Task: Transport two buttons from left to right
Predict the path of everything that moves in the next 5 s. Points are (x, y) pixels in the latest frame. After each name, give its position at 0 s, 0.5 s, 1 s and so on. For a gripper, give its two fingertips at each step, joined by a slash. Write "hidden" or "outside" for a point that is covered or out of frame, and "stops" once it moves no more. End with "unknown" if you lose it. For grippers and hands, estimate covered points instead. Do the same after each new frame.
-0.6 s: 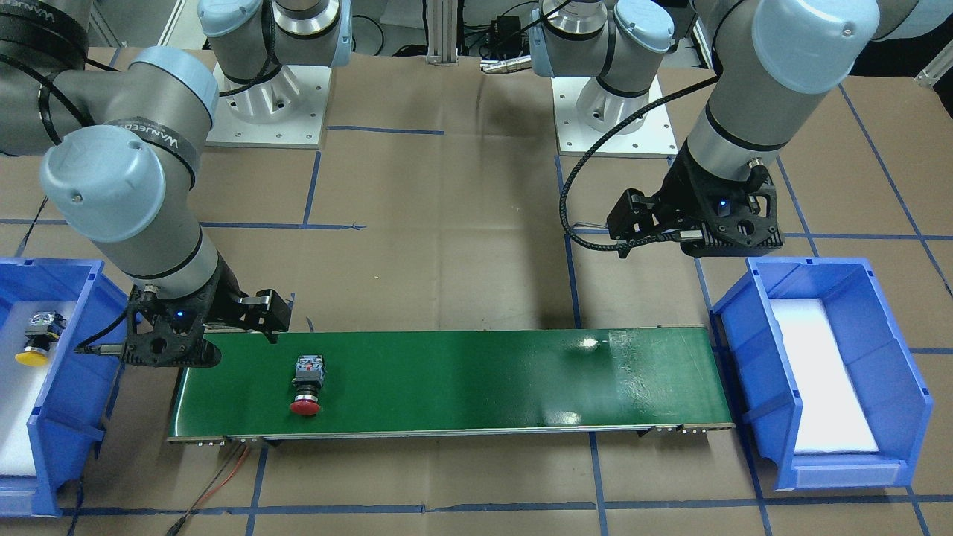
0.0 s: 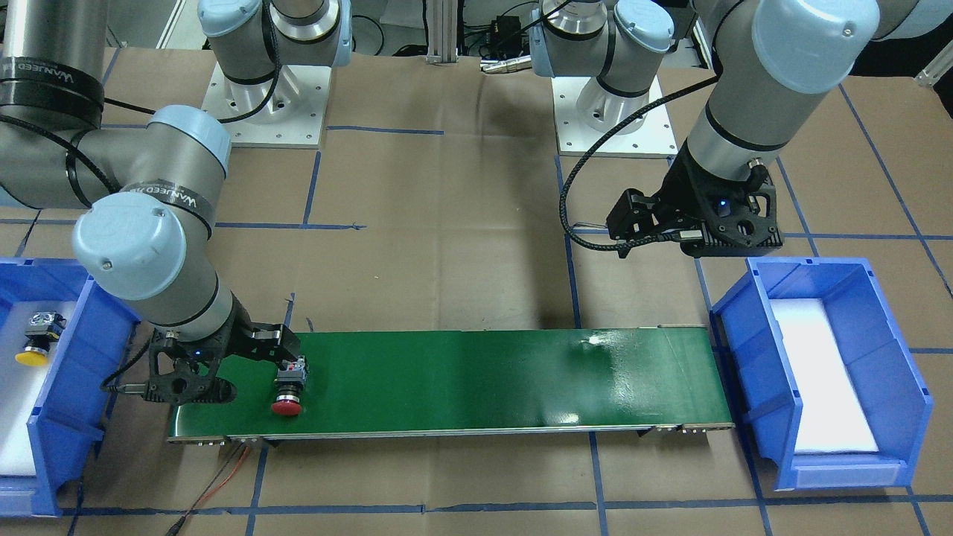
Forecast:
red push button: (289, 387) (274, 388) (257, 388) (232, 387) hidden hidden hidden hidden (8, 400) stops
robot's right gripper: (282, 361)/(217, 360) (291, 369)/(229, 368) (293, 373)/(236, 372) (265, 373)/(237, 372) (147, 353)/(114, 353) outside outside (14, 385)/outside (27, 387)/outside (33, 387)/outside outside

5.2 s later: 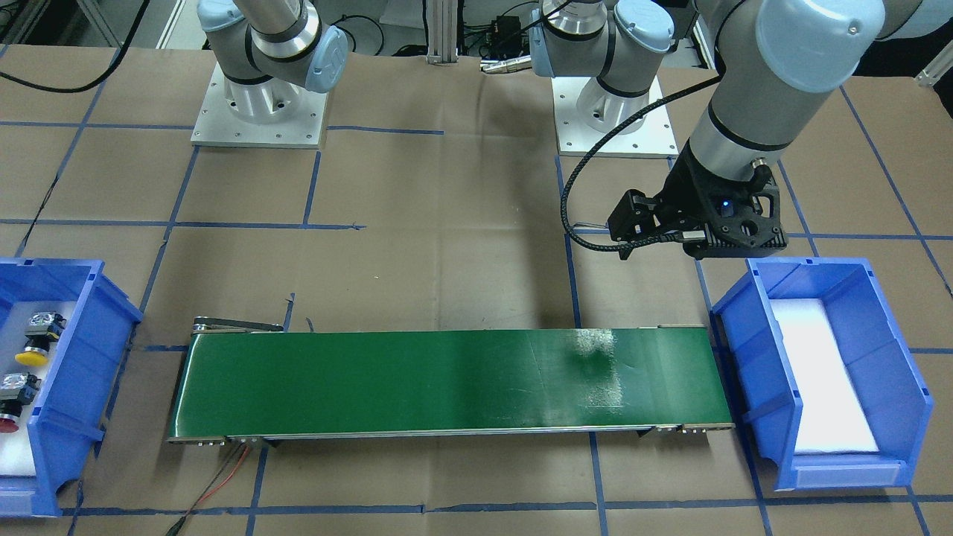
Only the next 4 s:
robot's right gripper: outside (99, 225)/(21, 212) (215, 183)/(142, 171) (267, 190)/(196, 185) (304, 192)/(233, 196) (299, 192)/(228, 195) (291, 193)/(219, 195) stops

